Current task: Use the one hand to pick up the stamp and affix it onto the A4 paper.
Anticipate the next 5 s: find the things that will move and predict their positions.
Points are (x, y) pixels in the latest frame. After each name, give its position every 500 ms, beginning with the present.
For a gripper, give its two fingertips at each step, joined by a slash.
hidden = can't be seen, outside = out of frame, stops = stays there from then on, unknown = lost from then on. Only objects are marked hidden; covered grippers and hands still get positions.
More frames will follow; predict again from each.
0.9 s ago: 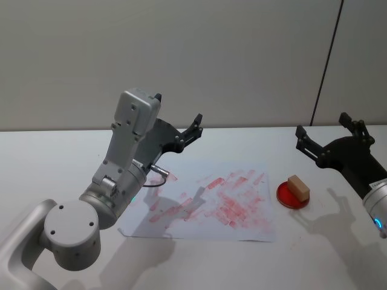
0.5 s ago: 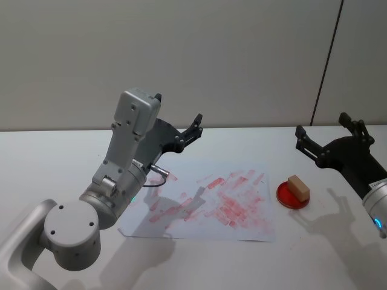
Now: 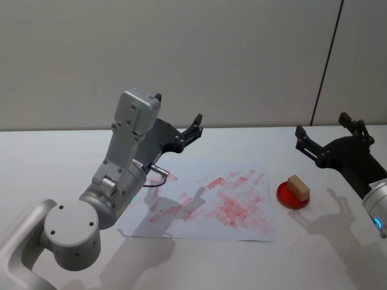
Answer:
wooden stamp block: (298, 188) (298, 188) (298, 188) (298, 188) (298, 188) (298, 188) (298, 188) (298, 188) (299, 188) (284, 165) (258, 171)
right gripper: (299, 129)/(343, 115) (303, 132)/(346, 119) (295, 146)/(336, 132) (286, 160)/(326, 145) (282, 175)/(320, 160) (281, 182)/(318, 168) (284, 183)/(314, 171) (289, 182)/(308, 175) (292, 181)/(304, 177) (278, 160)/(290, 156) (253, 167)/(264, 161)

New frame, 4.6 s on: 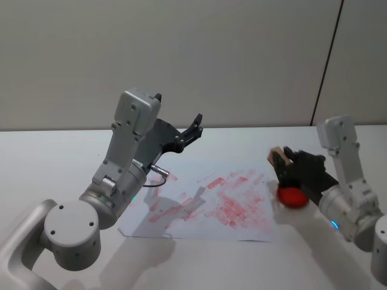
wooden stamp block: (280, 159) (253, 174) (226, 188) (215, 200) (216, 203) (221, 172) (252, 148) (275, 155) (293, 170) (295, 176) (298, 183)
right gripper: (275, 155)/(287, 150) (247, 170)/(258, 164) (220, 185)/(230, 178) (209, 197)/(218, 189) (210, 200)/(219, 192) (216, 169)/(226, 162) (248, 144)/(259, 138) (269, 152)/(280, 145) (287, 166)/(298, 159) (287, 176)/(303, 165) (286, 186)/(309, 171)

